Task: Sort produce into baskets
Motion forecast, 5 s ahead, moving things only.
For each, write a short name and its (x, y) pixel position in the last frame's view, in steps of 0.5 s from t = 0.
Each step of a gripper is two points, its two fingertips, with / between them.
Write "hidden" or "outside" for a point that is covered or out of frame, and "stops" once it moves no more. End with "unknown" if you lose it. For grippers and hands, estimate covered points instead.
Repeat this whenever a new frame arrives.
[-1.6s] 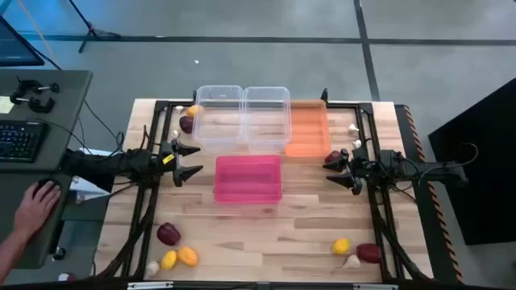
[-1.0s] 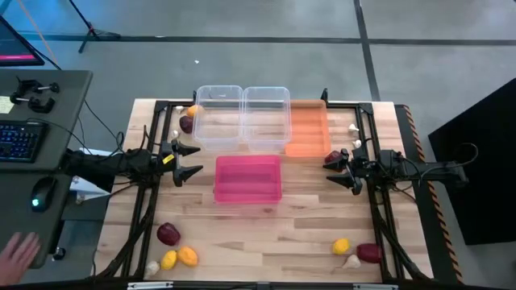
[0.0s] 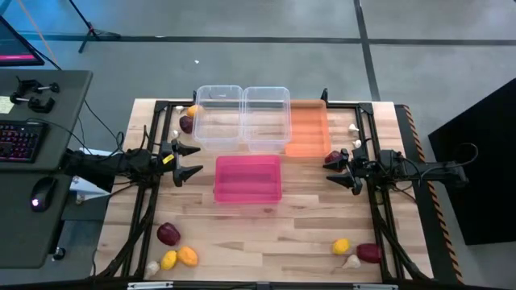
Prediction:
robot's right gripper: (326, 177)/(323, 167) (326, 177)/(323, 167) (326, 177)/(323, 167) (338, 143)/(335, 138) (347, 114)/(350, 105) (330, 135)/(338, 127) (338, 165)/(349, 160) (333, 169)/(346, 162) (332, 161)/(347, 151) (331, 162)/(344, 151) (330, 166)/(343, 154)

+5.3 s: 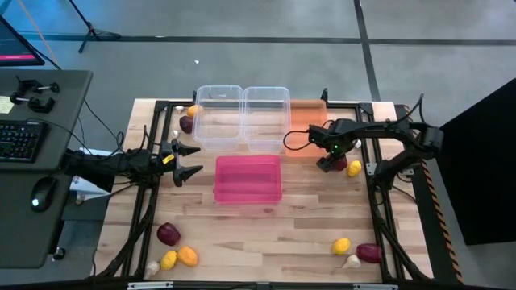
red onion: (337, 161) (335, 158) (321, 144) (293, 129) (270, 136) (272, 130) stops
red onion: (369, 253) (369, 253) (369, 253) (369, 253) (369, 253) (369, 253) (369, 253) (369, 253) (369, 253) (362, 243) (327, 192)
robot's right gripper: (329, 167)/(341, 155) (338, 168)/(348, 157) (316, 142)/(324, 135) (273, 119)/(282, 112) (261, 114)/(270, 108) (295, 148)/(301, 139) (341, 206)/(355, 194) (359, 253)/(368, 234) (370, 261)/(373, 238) (367, 264)/(370, 243) (352, 240)/(355, 227)

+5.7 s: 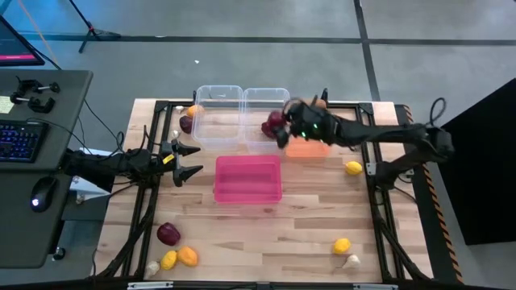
red onion: (278, 122) (276, 109) (264, 137) (259, 137) stops
yellow lemon: (353, 168) (353, 168) (353, 168) (353, 168) (353, 168) (353, 168) (353, 168) (353, 170) (352, 171) (350, 166) (336, 149)
robot's right gripper: (267, 125)/(276, 116) (265, 110)/(274, 108) (257, 118)/(268, 112) (276, 115)/(287, 104) (323, 162)/(332, 149) (343, 181)/(356, 168) (351, 178)/(359, 162) (349, 180)/(359, 165) (347, 179)/(356, 167) (349, 177)/(353, 172) (317, 139)/(323, 135)

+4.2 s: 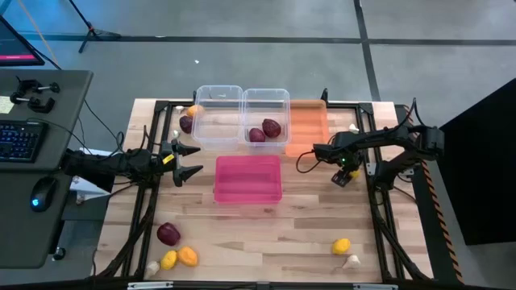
yellow lemon: (352, 172) (349, 162) (327, 141) (310, 123) (306, 129) (303, 129) stops
robot's right gripper: (351, 178)/(357, 169) (338, 169)/(343, 164) (307, 133)/(314, 128) (307, 130)/(313, 126) (307, 130)/(316, 124) (306, 136)/(319, 126) (328, 180)/(343, 171) (341, 226)/(360, 223) (340, 243)/(359, 241) (334, 249)/(354, 247) (332, 248)/(352, 247)

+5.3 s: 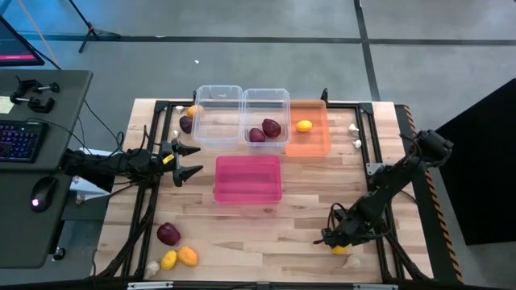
yellow lemon: (341, 246) (342, 246) (336, 235) (314, 186) (305, 144) (306, 127) (307, 131) (314, 143) stops
robot's left gripper: (200, 150)/(203, 166) (200, 150)/(203, 166) (200, 150)/(203, 166) (200, 150)/(203, 166) (200, 150)/(203, 166) (200, 150)/(203, 166) (200, 150)/(203, 166) (200, 150)/(203, 166) (197, 141)/(194, 150) (206, 146)/(199, 160) (192, 215)/(188, 237)
robot's right gripper: (332, 247)/(352, 246) (334, 247)/(349, 245) (329, 239)/(340, 237) (302, 182)/(307, 180) (302, 133)/(310, 133) (306, 118)/(314, 118) (302, 125)/(315, 122) (312, 98)/(323, 96) (313, 102)/(322, 101) (317, 104)/(330, 103) (320, 111)/(335, 107)

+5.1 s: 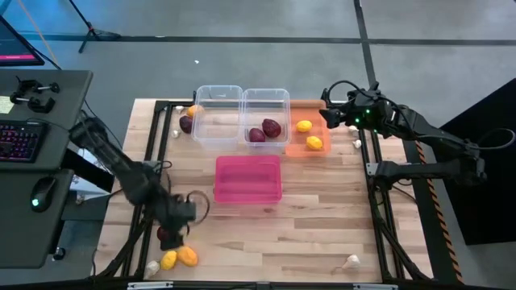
orange oval fruit: (187, 256) (187, 256) (187, 256) (190, 247) (215, 206) (270, 140) (303, 126) (307, 119) (304, 124) (301, 133) (301, 131)
robot's left gripper: (184, 223)/(183, 245) (189, 236)/(187, 259) (188, 245)/(182, 269) (189, 249)/(186, 262) (216, 167)/(217, 181) (278, 120)/(282, 133) (309, 118)/(314, 130) (309, 113)/(315, 125) (302, 105)/(313, 122) (243, 87)/(253, 109) (170, 94)/(191, 101)
robot's right gripper: (320, 111)/(336, 108) (321, 113)/(337, 109) (322, 114)/(338, 110) (322, 114)/(338, 110) (324, 110)/(341, 109) (321, 92)/(335, 93) (321, 84)/(333, 86) (322, 84)/(333, 86) (322, 84)/(333, 86) (320, 89)/(332, 91) (309, 97)/(322, 98)

